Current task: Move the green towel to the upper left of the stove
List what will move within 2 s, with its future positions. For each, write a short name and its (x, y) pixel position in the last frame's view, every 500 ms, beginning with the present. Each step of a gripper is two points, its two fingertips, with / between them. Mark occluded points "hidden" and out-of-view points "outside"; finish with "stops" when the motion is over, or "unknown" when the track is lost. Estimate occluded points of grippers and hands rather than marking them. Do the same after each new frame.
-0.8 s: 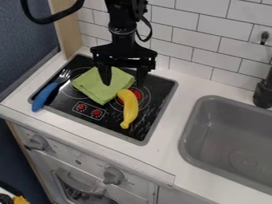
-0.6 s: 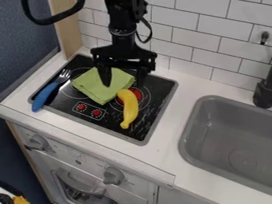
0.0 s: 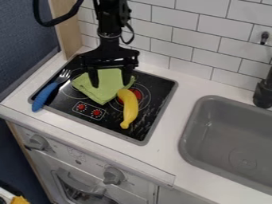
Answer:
green towel: (103, 83) (103, 83) (102, 79) (98, 72) (91, 64)
black robot gripper: (96, 87)/(126, 85) (98, 89)/(124, 86) (99, 87)/(123, 83) (93, 76)/(116, 74) (84, 67)/(106, 66)

